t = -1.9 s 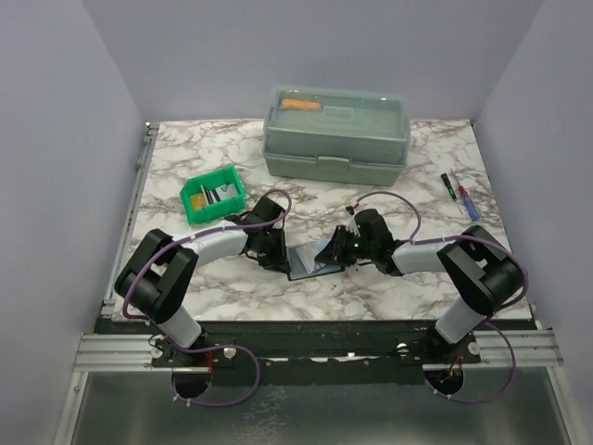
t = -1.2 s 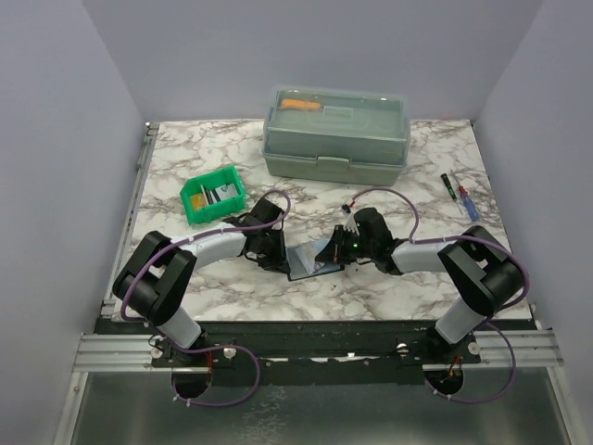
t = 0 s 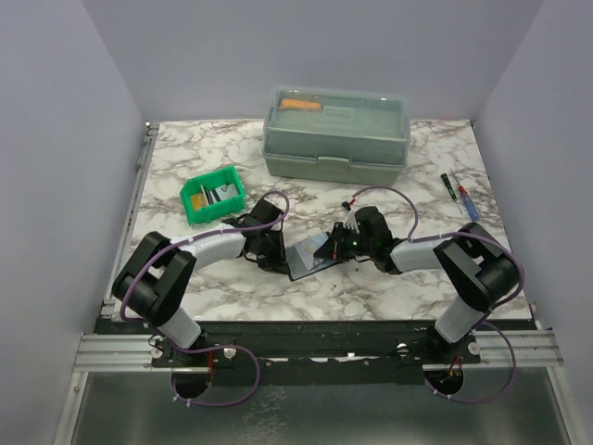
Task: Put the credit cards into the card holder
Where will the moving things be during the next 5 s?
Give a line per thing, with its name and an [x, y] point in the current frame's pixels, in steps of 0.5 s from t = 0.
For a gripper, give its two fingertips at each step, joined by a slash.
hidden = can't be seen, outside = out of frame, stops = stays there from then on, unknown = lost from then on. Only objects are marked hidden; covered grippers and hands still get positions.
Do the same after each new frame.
black card holder: [311, 257] [309, 256] [310, 257] [311, 261] [312, 261] [309, 261] [305, 263] stops
silver credit card: [313, 250] [309, 252] [302, 258] [298, 264] [298, 263] [300, 264] [302, 264] hidden hidden hidden hidden
robot's left gripper: [286, 271]/[289, 271] [287, 272]/[289, 271] [287, 272]/[289, 271] [277, 272]/[287, 270] [277, 271]/[286, 269] [280, 271]/[286, 270] [284, 269]/[292, 268] [270, 261]/[288, 258] [272, 263]/[280, 262] [275, 264]/[280, 263] [283, 261]/[283, 261]
robot's right gripper: [315, 254]/[315, 254] [314, 255]/[320, 255] [301, 259]/[306, 257] [308, 252]/[321, 250] [328, 247]/[343, 250] [321, 251]/[332, 256] [302, 255]/[311, 259] [300, 259]/[306, 261] [302, 263]/[303, 264] stops

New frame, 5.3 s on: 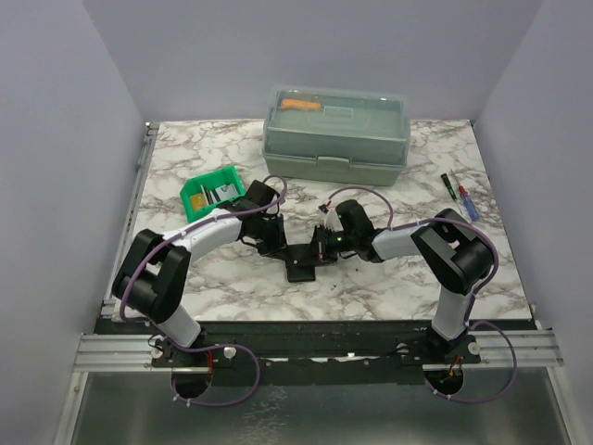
robot's left gripper: [291, 258]/[292, 258] [294, 260]/[294, 260] [295, 259]/[295, 259] [293, 259]/[294, 259] [283, 246]/[298, 245] [288, 237]/[290, 236] [294, 240]/[296, 239] [294, 240]/[296, 239] [301, 249]/[302, 249] stops
robot's right gripper: [298, 264]/[298, 264] [298, 264]/[298, 264] [298, 264]/[298, 264] [299, 264]/[299, 264] [301, 260]/[301, 260] [288, 254]/[294, 254] [287, 257]/[291, 257] [289, 260]/[289, 260] [291, 261]/[294, 261] stops

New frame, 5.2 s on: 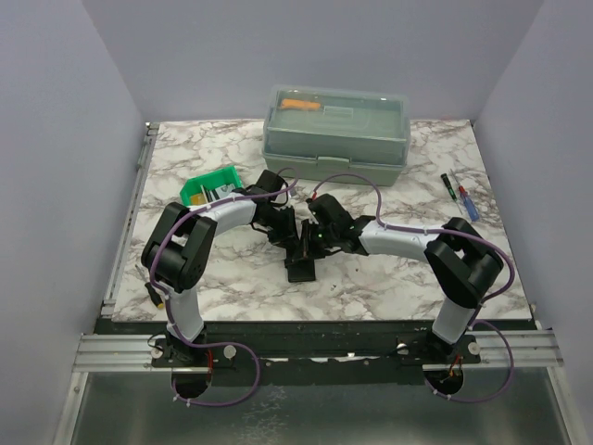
robot's left gripper: [301, 250]/[302, 249] [301, 249]/[302, 249] [301, 249]/[302, 249] [301, 249]/[302, 249] [301, 249]/[302, 249] [301, 249]/[302, 249] [301, 249]/[302, 249] [301, 249]/[301, 249] [298, 245]/[305, 244] [282, 249]/[303, 244] [285, 270]/[295, 266]
robot's right gripper: [295, 258]/[295, 258] [298, 258]/[298, 258] [298, 259]/[298, 259] [298, 259]/[298, 259] [300, 258]/[300, 258] [300, 258]/[300, 258] [301, 259]/[301, 259] [303, 257]/[303, 257] [306, 257]/[309, 257] [313, 256]/[332, 258] [306, 262]/[314, 263]

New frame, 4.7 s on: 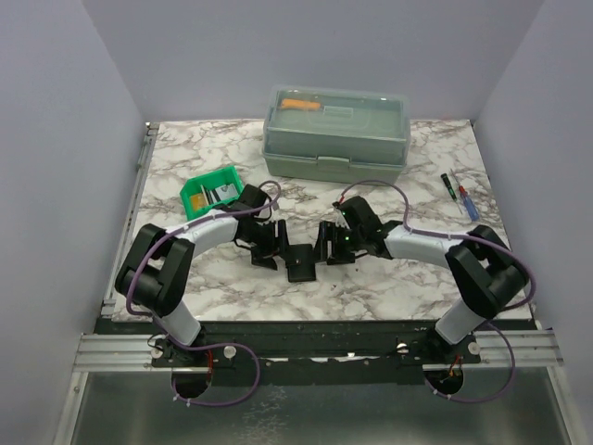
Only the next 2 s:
black card holder: [300, 263] [307, 261] [385, 242] [408, 253] [431, 263]
robot's left gripper: [278, 267]/[294, 262] [291, 271]/[300, 268] [295, 241]/[310, 237] [292, 239]/[308, 235] [278, 161]/[305, 160]
robot's right gripper: [310, 260]/[326, 262] [312, 260]/[313, 260] [413, 243]/[413, 243] [441, 242]/[454, 269] [478, 156]/[508, 178]

